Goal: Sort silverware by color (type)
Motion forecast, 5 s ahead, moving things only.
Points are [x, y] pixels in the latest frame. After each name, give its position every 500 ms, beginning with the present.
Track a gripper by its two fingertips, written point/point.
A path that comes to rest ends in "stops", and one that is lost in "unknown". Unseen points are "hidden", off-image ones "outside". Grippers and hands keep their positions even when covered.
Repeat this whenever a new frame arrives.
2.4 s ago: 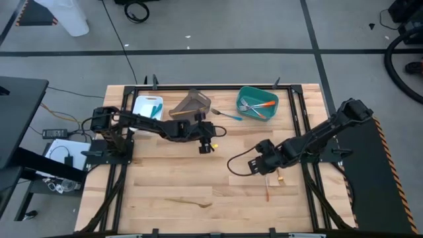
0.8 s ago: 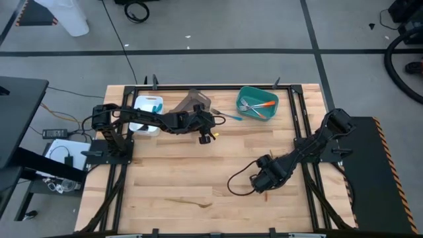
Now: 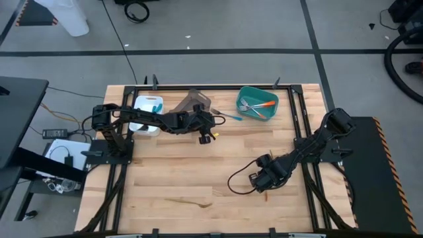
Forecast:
orange-handled utensil: [266, 186] [270, 184] [266, 177] hidden hidden hidden hidden [262, 102] stops
robot's left gripper: [212, 119]/[213, 124] [211, 131]/[212, 136] [209, 145]/[209, 151] [208, 155]/[208, 161] [207, 163]/[206, 169] [209, 166]/[208, 173] [208, 167]/[207, 174] [211, 159]/[211, 165] [212, 153]/[212, 159] stops
robot's right gripper: [264, 178]/[268, 177] [266, 177]/[266, 177] [258, 168]/[258, 168] [256, 150]/[256, 150] [254, 134]/[254, 134] [257, 117]/[257, 117] [255, 104]/[255, 104] [256, 99]/[256, 99] [256, 98]/[256, 98] [262, 100]/[262, 100] [258, 99]/[258, 99]

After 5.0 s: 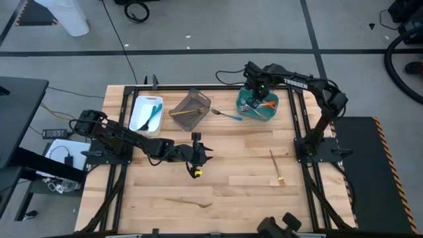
orange-handled utensil: [262, 102] [259, 104] [256, 106] [252, 108] stops
robot's left gripper: [213, 150]/[213, 157] [212, 151]/[212, 157] [211, 151]/[211, 158] [211, 151]/[211, 158] [209, 152]/[209, 158] [204, 151]/[204, 157] [205, 150]/[205, 156] [205, 150]/[205, 156] [205, 146]/[205, 152] [206, 150]/[205, 156] [207, 145]/[207, 151]
robot's right gripper: [258, 99]/[258, 99] [259, 105]/[259, 105] [257, 103]/[258, 101] [254, 103]/[256, 101] [249, 111]/[251, 108] [244, 114]/[246, 111] [240, 126]/[242, 122] [240, 141]/[242, 137] [249, 154]/[251, 150] [259, 162]/[261, 159] [265, 166]/[268, 163]

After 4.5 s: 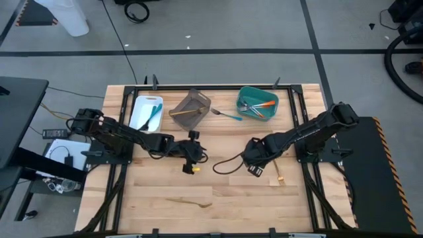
gold fork: [277, 167] [277, 167] [277, 167] [277, 167] [277, 167] [277, 167] [276, 167] [276, 167] [276, 167] [274, 165] [266, 162]
robot's left gripper: [206, 150]/[205, 156] [207, 145]/[207, 151] [208, 144]/[207, 151] [208, 144]/[208, 151] [211, 143]/[211, 150] [211, 143]/[211, 150] [211, 143]/[211, 150] [211, 143]/[211, 150] [211, 143]/[211, 150] [211, 144]/[211, 150] [214, 145]/[214, 152]
robot's right gripper: [259, 162]/[261, 159] [265, 166]/[268, 163] [270, 165]/[273, 163] [275, 167]/[277, 165] [276, 169]/[279, 166] [277, 171]/[281, 168] [277, 170]/[279, 169] [276, 169]/[278, 168] [273, 167]/[276, 165] [274, 166]/[275, 166] [267, 165]/[267, 164]

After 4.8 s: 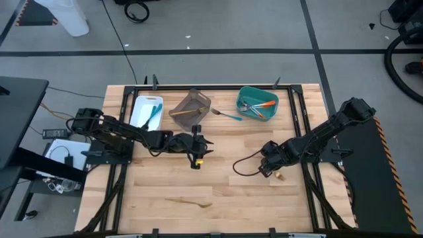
gold fork: [270, 163] [260, 161] [250, 159] [241, 156] [239, 155] [235, 155] stops
robot's left gripper: [214, 144]/[213, 150] [213, 150]/[212, 157] [215, 153]/[213, 160] [220, 153]/[219, 159] [229, 149]/[227, 154] [231, 147]/[229, 151] [233, 147]/[231, 151] [234, 147]/[231, 151] [234, 145]/[231, 149] [233, 146]/[231, 148] [231, 149]/[231, 150]
robot's right gripper: [270, 165]/[270, 165] [258, 164]/[258, 164] [245, 161]/[245, 161] [240, 156]/[240, 156] [237, 155]/[237, 155] [233, 155]/[234, 154] stops

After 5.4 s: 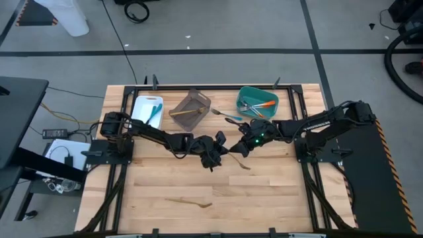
gold fork: [234, 157] [225, 148] [207, 131] [193, 118] [189, 110] stops
robot's left gripper: [229, 151]/[228, 152] [220, 146]/[220, 147] [210, 133]/[210, 134] [202, 116]/[202, 117] [186, 111]/[186, 112] [186, 109]/[186, 110] [184, 104]/[184, 106] [186, 104]/[186, 107] [192, 104]/[191, 109] [202, 134]/[201, 138] [196, 165]/[195, 170]
robot's right gripper: [230, 151]/[231, 149] [229, 139]/[231, 136] [230, 125]/[233, 122] [228, 134]/[230, 130] [225, 144]/[228, 140] [226, 152]/[228, 148] [227, 155]/[229, 150] [227, 155]/[229, 151] [228, 155]/[230, 151] [229, 153]/[231, 148] [228, 147]/[230, 141]

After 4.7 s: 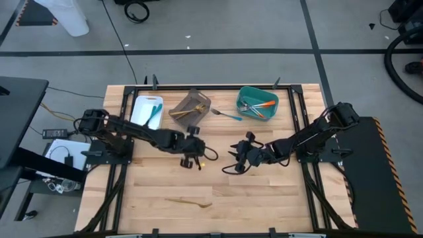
gold fork: [189, 202] [189, 202] [189, 202] [189, 202] [189, 202] [189, 203] [189, 202] [188, 199] [187, 186] [188, 169] [188, 149]
robot's left gripper: [201, 143]/[200, 148] [193, 172]/[193, 177] [190, 188]/[189, 193] [189, 199]/[189, 204] [185, 196]/[185, 202] [185, 200]/[185, 205] [185, 201]/[185, 205] [185, 202]/[185, 203] [185, 183]/[185, 184] [184, 163]/[184, 164] [186, 146]/[186, 147]
robot's right gripper: [229, 152]/[231, 147] [227, 143]/[229, 138] [226, 134]/[228, 129] [224, 128]/[227, 124] [223, 130]/[225, 125] [223, 131]/[225, 126] [223, 131]/[225, 126] [222, 133]/[224, 128] [221, 142]/[222, 136] [224, 149]/[225, 144] [226, 156]/[228, 151]

